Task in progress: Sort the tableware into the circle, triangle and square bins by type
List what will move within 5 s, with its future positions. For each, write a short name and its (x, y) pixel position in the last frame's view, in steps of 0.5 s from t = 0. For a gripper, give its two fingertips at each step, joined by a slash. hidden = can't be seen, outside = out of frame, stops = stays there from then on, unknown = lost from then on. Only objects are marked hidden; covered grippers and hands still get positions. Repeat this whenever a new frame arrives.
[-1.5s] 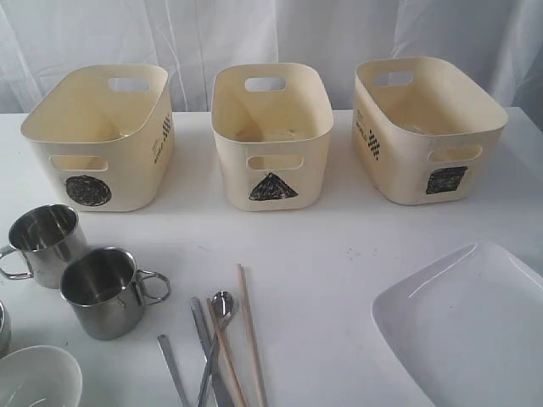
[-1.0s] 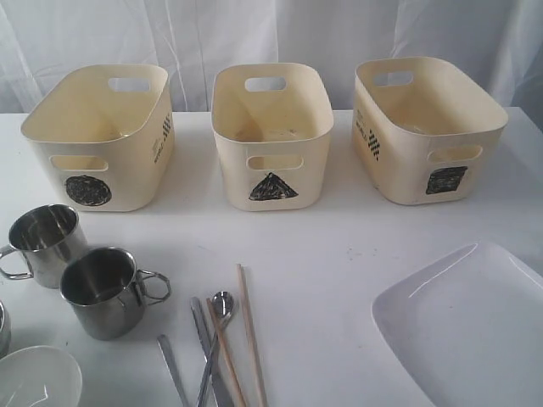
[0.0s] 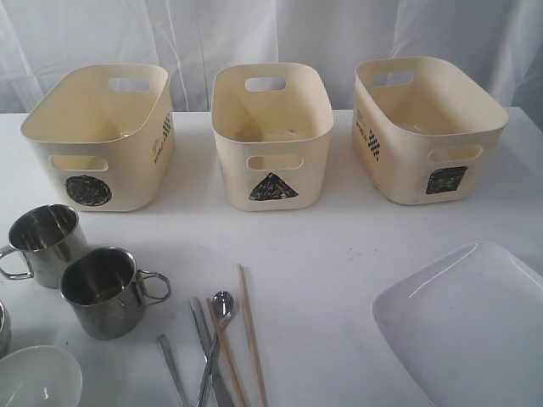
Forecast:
steel mug: (48, 246) (48, 246) (48, 246) (48, 246) (39, 253) (28, 234) (12, 165) (20, 86) (62, 60) (89, 103) (108, 124)
robot's left gripper: outside outside outside/(19, 207) outside/(34, 231) outside/(37, 258) (8, 259)/(23, 256) outside outside (58, 43)/(71, 42) (69, 78)/(101, 79) (39, 73)/(81, 71)

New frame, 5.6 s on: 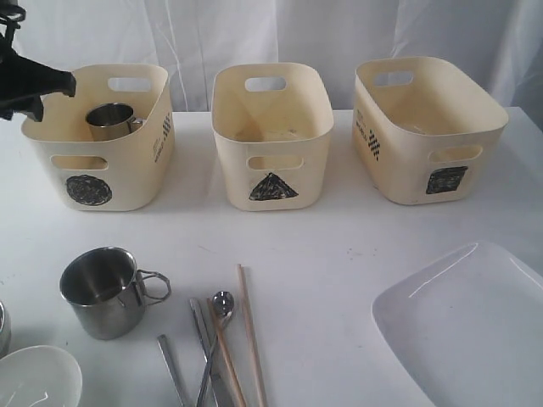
steel mug: (106, 293) (106, 293) (106, 293) (106, 293) (92, 252) hidden hidden hidden (96, 153) stops
robot's left gripper: (8, 107)/(46, 105) (81, 253)/(93, 252) (72, 248)/(111, 248) (78, 270)/(115, 269) (84, 278)/(93, 278) outside (108, 72)/(116, 75) (96, 86)/(109, 88) (81, 106)/(124, 107) (80, 66)/(112, 66) (15, 263)/(18, 264)

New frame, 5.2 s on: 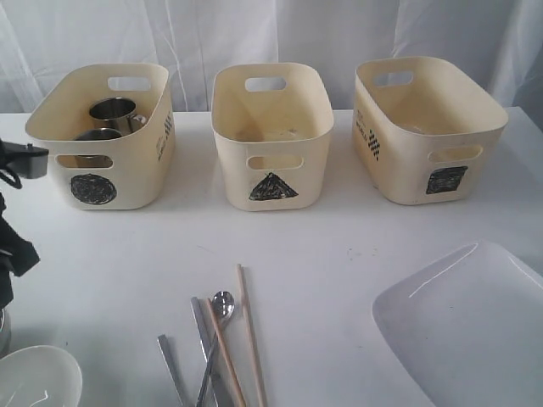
steel bowl: (0, 329) (0, 330) (0, 331) (0, 332) hidden hidden hidden hidden (121, 113) stops
robot's left gripper: (1, 299)/(7, 301) outside/(25, 334) outside/(51, 306) outside/(44, 335) (9, 313)/(23, 316) outside (116, 32)/(126, 35) (130, 71)/(140, 73) (118, 80)/(151, 76) outside/(24, 187) (9, 276)/(61, 277)

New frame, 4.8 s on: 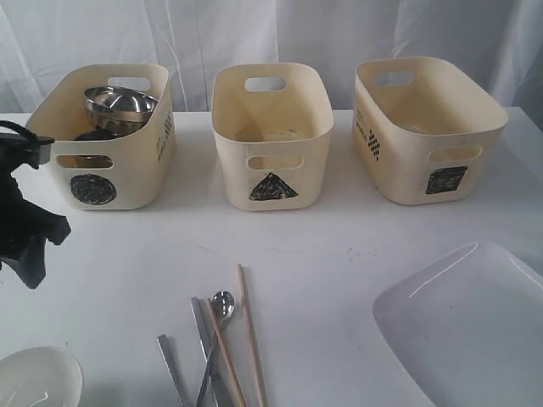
white bowl: (31, 388) (31, 388) (35, 386) (49, 364) (68, 328) (72, 230) (51, 38) (81, 65) (110, 92) (123, 102) (123, 102)
robot's left gripper: outside/(46, 277) (14, 272)/(55, 287) (25, 365)/(36, 381) (41, 358)/(49, 368) (55, 321)/(63, 326) (50, 242)/(57, 246) outside (87, 34)/(95, 37) (68, 44)/(98, 55) (41, 14)/(80, 25) (51, 23)/(54, 21)

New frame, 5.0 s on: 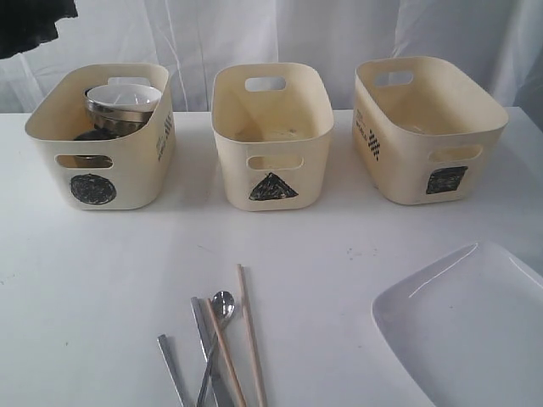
robot's left gripper: (51, 23)/(54, 21) outside outside outside outside outside outside outside outside outside outside
robot's right gripper: outside outside outside outside outside outside outside outside outside outside (475, 91)/(475, 91)

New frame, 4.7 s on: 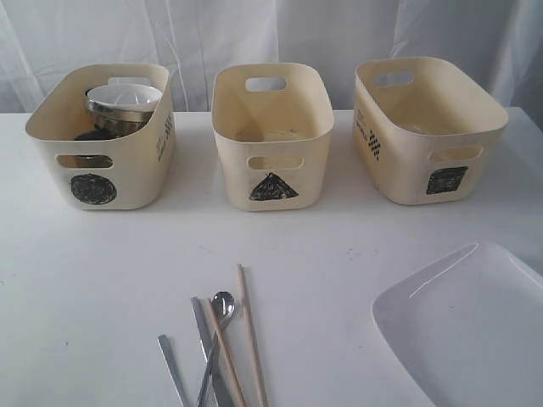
wooden chopstick: (232, 369) (232, 369) (232, 369) (232, 369) (232, 369) (232, 369) (234, 370) (212, 222) (311, 72) (337, 21) (317, 77)
robot's right gripper: outside outside (442, 211)/(443, 211) (269, 312)/(269, 312) (243, 316)/(244, 314) (212, 368)/(230, 356) (220, 365)/(227, 361) (180, 195)/(186, 191) outside outside (331, 5)/(341, 9)

